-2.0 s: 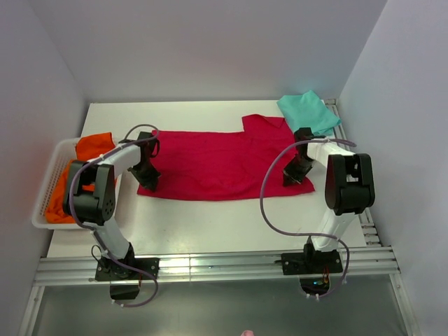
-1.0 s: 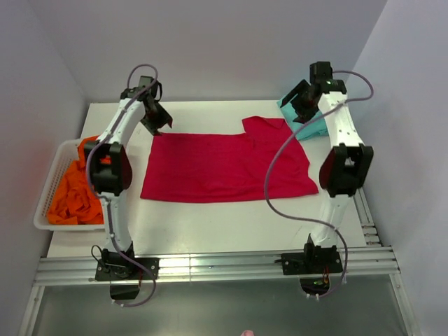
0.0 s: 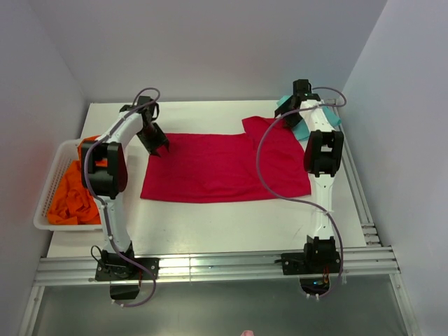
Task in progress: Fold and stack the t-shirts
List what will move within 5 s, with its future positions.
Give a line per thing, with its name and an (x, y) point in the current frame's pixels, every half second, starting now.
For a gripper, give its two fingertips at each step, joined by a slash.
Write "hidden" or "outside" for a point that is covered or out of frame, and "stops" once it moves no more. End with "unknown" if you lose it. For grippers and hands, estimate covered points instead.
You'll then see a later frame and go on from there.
robot's left gripper: (161, 156)/(168, 151) (157, 162)/(164, 157) (149, 154)/(156, 148) (151, 135)/(157, 129) (153, 135)/(158, 129) (153, 136)/(157, 132) (157, 135)/(157, 135) (152, 137)/(163, 125) (156, 136)/(166, 128) (168, 135)/(168, 135) (164, 137)/(164, 137)
robot's right gripper: (276, 118)/(284, 127) (280, 124)/(280, 124) (279, 124)/(279, 124) (279, 126)/(279, 126) (282, 123)/(282, 123) (283, 130)/(283, 130) (285, 130)/(285, 130) (287, 128)/(287, 128) (288, 128)/(288, 128) (289, 128)/(289, 128) (290, 122)/(290, 122)

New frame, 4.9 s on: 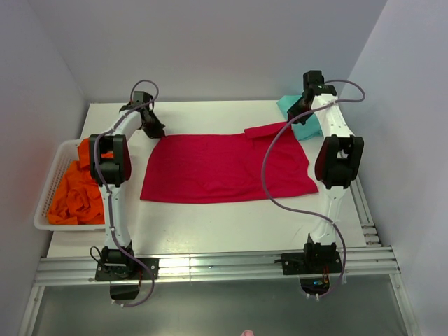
red t-shirt: (230, 167) (227, 167) (223, 170) (227, 176) (230, 179) (229, 178) (227, 174) (199, 160) (198, 156) stops
robot's left gripper: (165, 137)/(165, 137) (160, 132)/(160, 132) (159, 133)/(159, 133) (145, 171)/(151, 167) (133, 174)/(152, 162) (141, 170)/(161, 158) (144, 170)/(163, 157) (141, 170)/(161, 158) (144, 155)/(165, 141) (145, 155)/(165, 141) (143, 163)/(163, 148)
robot's right gripper: (290, 122)/(290, 122) (292, 126)/(292, 126) (295, 139)/(295, 139) (297, 188)/(297, 188) (298, 160)/(312, 172) (288, 173)/(288, 173) (275, 161)/(275, 161) (206, 106)/(210, 114) (226, 74)/(238, 84) (217, 166)/(236, 170) (198, 207)/(218, 205)

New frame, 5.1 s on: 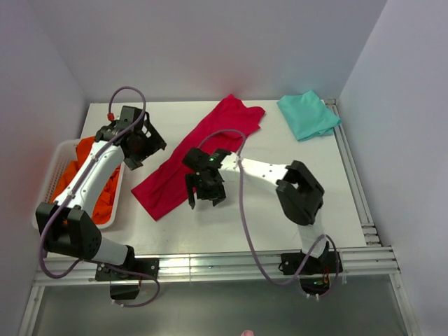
red t-shirt: (198, 155) (198, 155) (198, 155) (206, 157) (226, 161) (231, 162) (233, 163) stops
robot's left gripper: (143, 164)/(163, 149) (139, 171)/(159, 156) (137, 175)/(158, 160) (137, 175)/(158, 161) (143, 183)/(164, 170) (174, 196)/(195, 190) (195, 209)/(216, 210) (196, 217)/(214, 220) (210, 220)/(210, 220) (214, 222)/(214, 222) (215, 224)/(215, 224)
robot's right gripper: (194, 207)/(213, 204) (178, 196)/(197, 193) (184, 192)/(193, 190) (194, 191)/(194, 191) (239, 197)/(240, 197) (254, 195)/(272, 197) (256, 198)/(273, 202) (257, 202)/(272, 207) (255, 210)/(265, 214) (239, 225)/(249, 229) (249, 235)/(258, 239)

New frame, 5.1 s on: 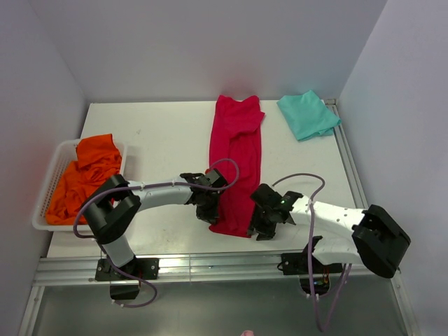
red t-shirt: (235, 164) (235, 164) (235, 164) (235, 165) (233, 166) (233, 156) (231, 152) stops
robot's left gripper: (216, 224)/(216, 224) (216, 224)/(216, 224) (216, 224)/(216, 224) (210, 225)/(210, 225) (209, 222)/(209, 222) (213, 190)/(213, 190) (208, 168)/(208, 168) (190, 153)/(210, 148) (175, 160)/(196, 152) (189, 187)/(209, 179) (194, 181)/(213, 172)
robot's right gripper: (247, 234)/(257, 238) (248, 229)/(257, 233) (247, 227)/(256, 231) (253, 229)/(253, 229) (257, 218)/(257, 218) (256, 194)/(256, 194) (249, 171)/(249, 171) (240, 146)/(261, 151) (250, 166)/(271, 173) (243, 184)/(261, 190) (243, 184)/(257, 190)

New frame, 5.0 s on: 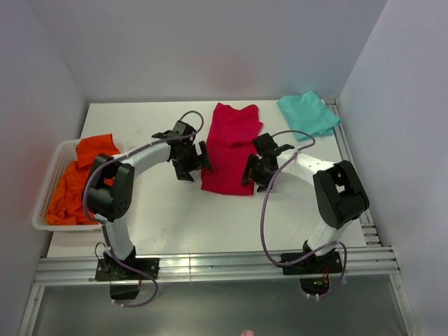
red t-shirt: (231, 150) (231, 150) (231, 150) (232, 150) (231, 158) (230, 168) (231, 173) (232, 170) (232, 164) stops
robot's left gripper: (194, 180)/(213, 171) (194, 191)/(212, 183) (200, 190)/(212, 185) (207, 188)/(207, 188) (201, 186)/(201, 186) (197, 187)/(197, 187) (197, 192)/(197, 192) (203, 182)/(203, 182) (185, 142)/(200, 130) (173, 142)/(191, 130) (171, 162)/(190, 150)
robot's right gripper: (243, 184)/(257, 190) (247, 191)/(257, 195) (249, 191)/(254, 193) (250, 192)/(250, 192) (255, 190)/(255, 190) (261, 199)/(261, 199) (263, 206)/(263, 206) (263, 198)/(263, 198) (252, 124)/(272, 133) (260, 173)/(279, 183) (248, 167)/(266, 176)

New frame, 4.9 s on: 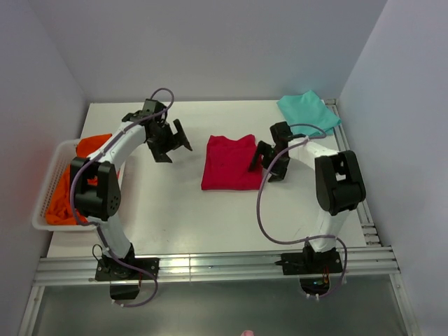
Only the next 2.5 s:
red t-shirt: (232, 164) (229, 161) (244, 126) (309, 127) (313, 131) (313, 131)
robot's left gripper: (172, 161)/(191, 149) (166, 174)/(185, 163) (164, 184)/(184, 173) (162, 190)/(182, 179) (162, 191)/(182, 180) (160, 167)/(180, 157)
robot's right gripper: (250, 170)/(268, 180) (246, 159)/(246, 159) (253, 110)/(253, 110) (326, 122)/(329, 125) (320, 126)/(335, 139) (311, 118)/(331, 132)

